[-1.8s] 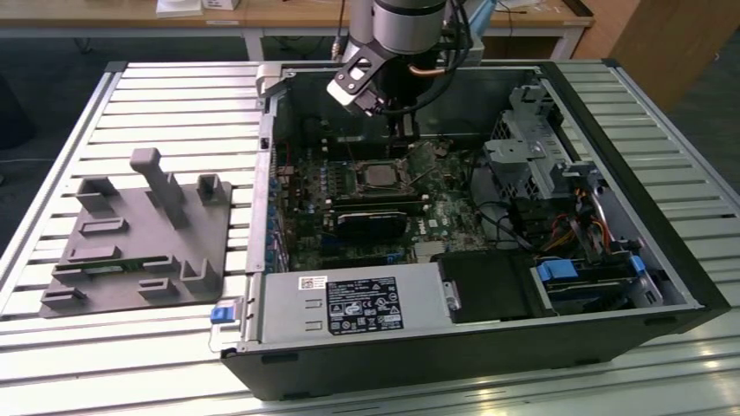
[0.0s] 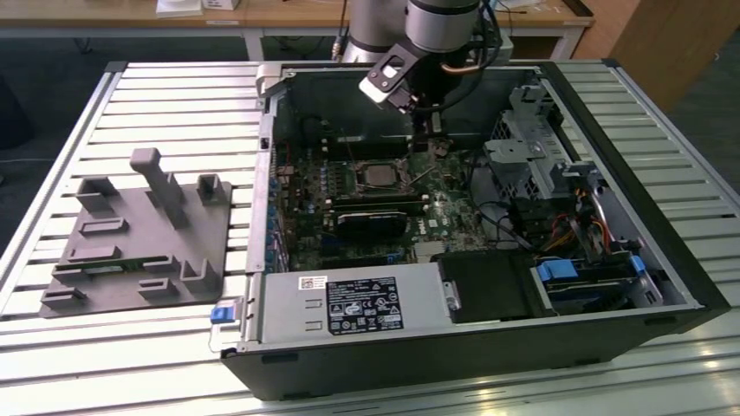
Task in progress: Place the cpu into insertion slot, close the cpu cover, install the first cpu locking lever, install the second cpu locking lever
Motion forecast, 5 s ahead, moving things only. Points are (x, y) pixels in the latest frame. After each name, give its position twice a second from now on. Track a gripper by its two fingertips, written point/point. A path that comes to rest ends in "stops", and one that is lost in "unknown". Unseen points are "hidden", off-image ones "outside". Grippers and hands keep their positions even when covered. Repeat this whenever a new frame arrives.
gripper: (419, 155)/(419, 155) (424, 154)/(424, 154) (428, 153)/(428, 153) (432, 152)/(431, 152) (434, 152)/(434, 152) (436, 151)/(436, 151) (439, 151)/(439, 151) stops

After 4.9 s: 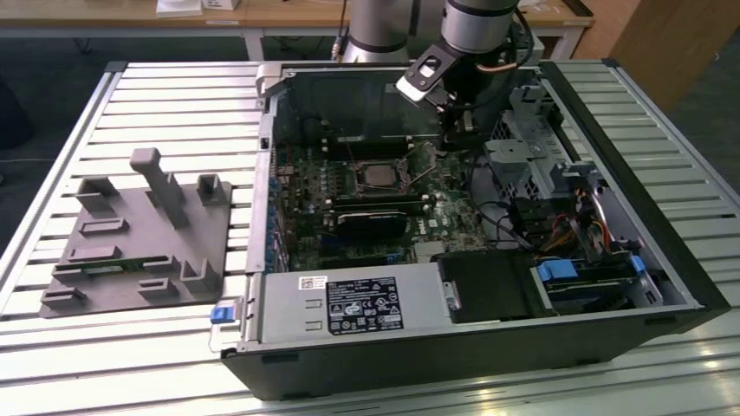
metal CPU socket cover: (419, 163) (419, 163) (419, 163) (418, 162) (417, 161) (413, 159) (410, 159) (408, 158) (406, 157) stops
gripper: (444, 154)/(444, 154) (443, 155)/(443, 155) (442, 158)/(442, 157) (440, 158)/(440, 158) (435, 158)/(435, 158) (429, 159)/(429, 159) (422, 159)/(422, 159) (419, 160)/(419, 159) (415, 160)/(415, 160) (411, 160)/(411, 160) (409, 161)/(408, 161)

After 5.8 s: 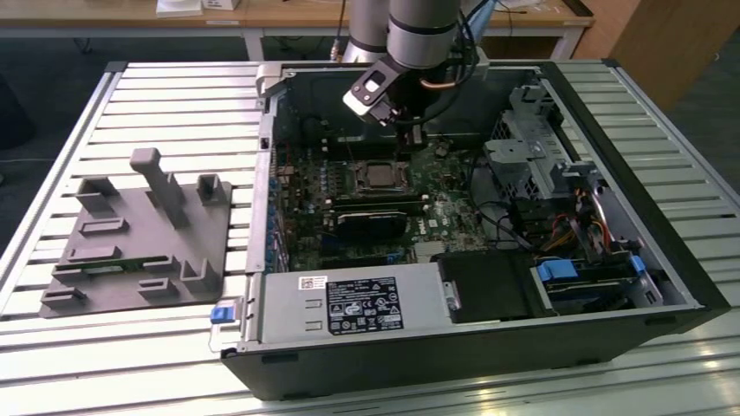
metal CPU socket cover: (398, 157) (394, 157) (392, 159) (388, 161) (386, 163) (384, 166) (383, 169) (382, 171) stops
gripper: (401, 165)/(401, 164) (397, 166)/(397, 166) (393, 169)/(393, 169) (389, 171)/(389, 171) (384, 172)/(384, 172) (382, 175)/(382, 174) (376, 176)/(376, 176) (372, 177)/(372, 177) stops

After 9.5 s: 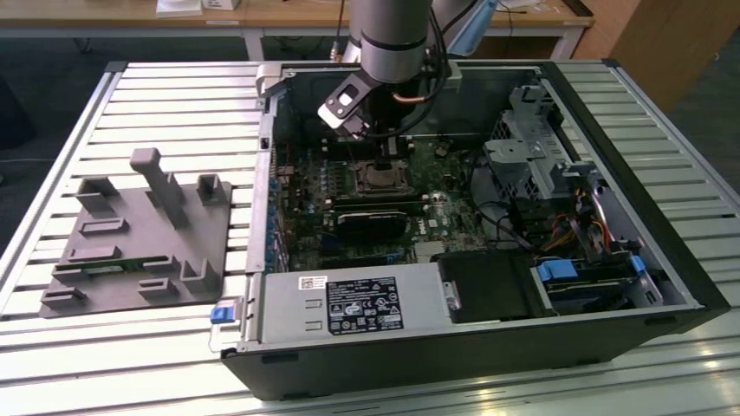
gripper: (382, 173)/(382, 173) (382, 172)/(382, 172) (383, 170)/(382, 170) (383, 167)/(383, 167) (383, 164)/(383, 164) (384, 158)/(384, 158) (385, 151)/(385, 150) stops

